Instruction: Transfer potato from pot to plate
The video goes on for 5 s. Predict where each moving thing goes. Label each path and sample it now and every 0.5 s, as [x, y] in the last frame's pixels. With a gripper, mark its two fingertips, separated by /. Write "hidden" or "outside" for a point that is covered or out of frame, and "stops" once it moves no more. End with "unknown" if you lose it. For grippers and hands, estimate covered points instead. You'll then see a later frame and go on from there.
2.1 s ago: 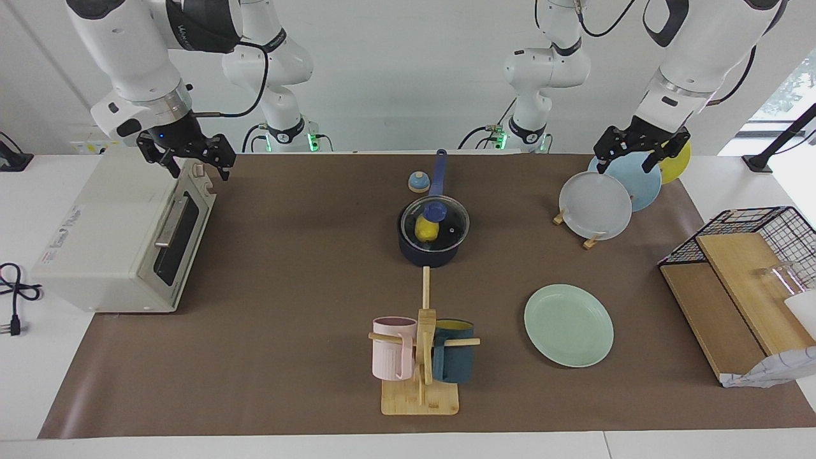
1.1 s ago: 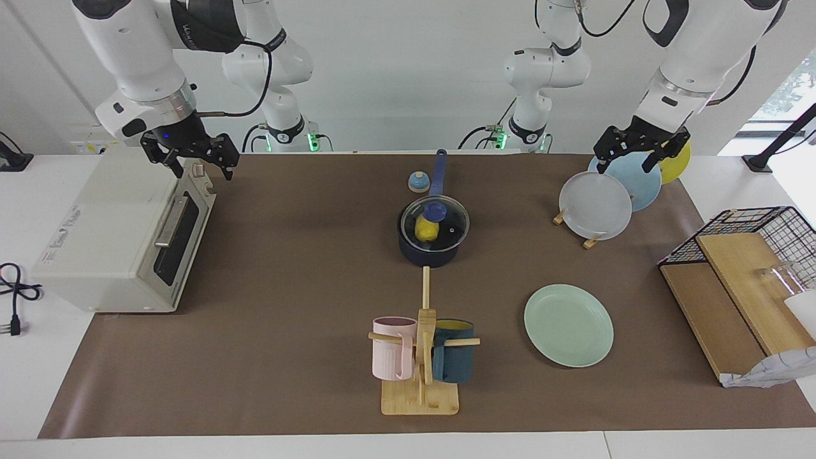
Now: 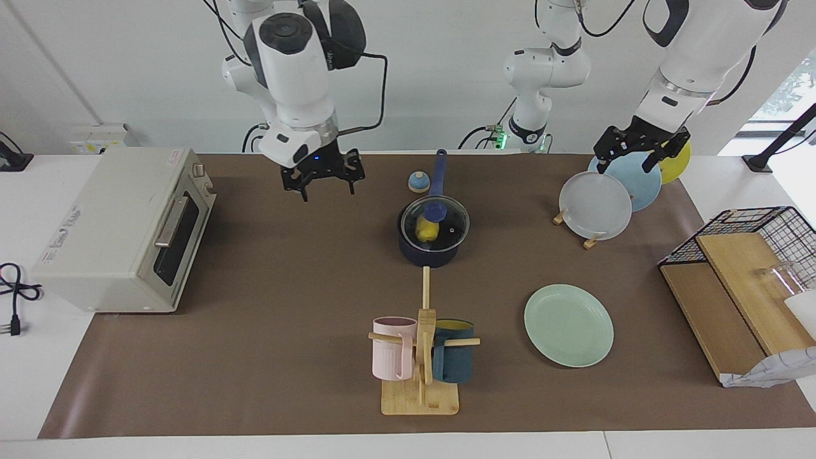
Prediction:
glass lid with blue knob: [433, 223] [433, 223] [433, 223] [433, 223] [436, 223] [440, 222] [434, 222] [391, 236] [312, 269] [273, 285] [269, 288]
robot's right gripper: [307, 198]/[349, 192] [391, 205]/[429, 199] [418, 215]/[453, 208] [419, 220]/[453, 212] [421, 221]/[449, 214] [424, 221]/[445, 217] [421, 217]/[442, 213] [378, 232]/[401, 227] [280, 272]/[305, 265] [251, 284]/[274, 277] [244, 283]/[282, 272]

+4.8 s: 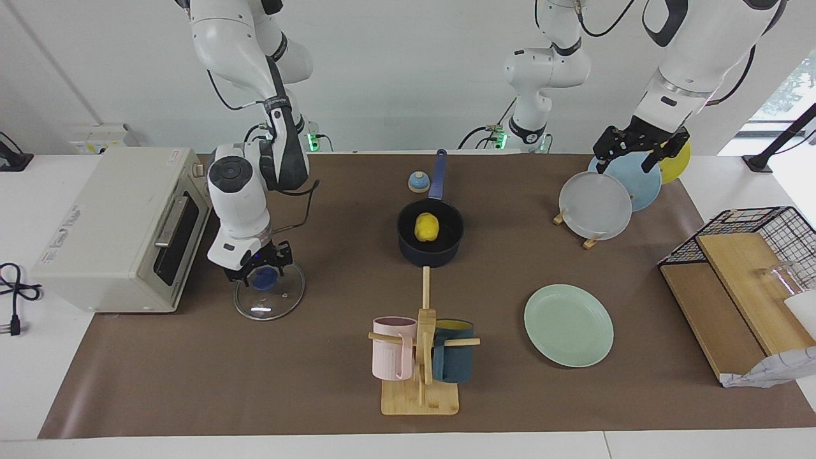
robot's left gripper: [603, 170]/[645, 169] [587, 169]/[629, 168] [532, 168]/[571, 166] [482, 180]/[519, 176] [438, 203]/[472, 199] [421, 225]/[453, 221] [409, 220]/[442, 219] [408, 220]/[439, 220] [407, 222]/[438, 222] [413, 227]/[444, 227] [418, 229]/[438, 229]
robot's right gripper: [248, 284]/[279, 275] [238, 272]/[278, 261] [223, 215]/[267, 209] [215, 183]/[259, 180] [209, 182]/[253, 180] [204, 180]/[248, 179] [202, 180]/[246, 179] [196, 181]/[240, 181] [184, 177]/[229, 178] stops

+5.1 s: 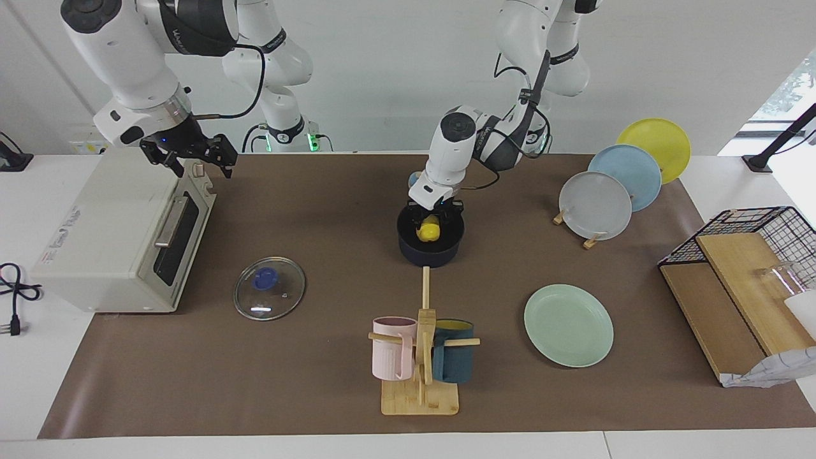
yellow potato: [428, 228] [429, 228] [440, 224] [478, 226] [538, 244] [570, 280] [571, 308] stops
robot's left gripper: [418, 229]/[438, 229] [418, 230]/[438, 229] [428, 228]/[448, 226] [463, 223]/[485, 220] [542, 245]/[564, 242] [567, 279]/[589, 276] [563, 310]/[585, 308] [561, 313]/[584, 311] [561, 310]/[597, 307] [595, 272]/[633, 267] [616, 209]/[655, 204]

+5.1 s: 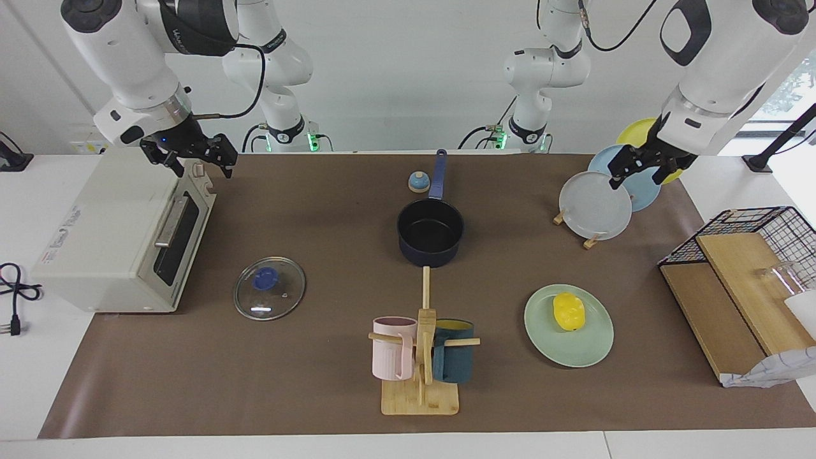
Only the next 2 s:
robot's left gripper: [617, 187]/[656, 181] [608, 155]/[647, 151] [616, 165]/[656, 162] [615, 168]/[655, 165] [619, 173]/[660, 169]

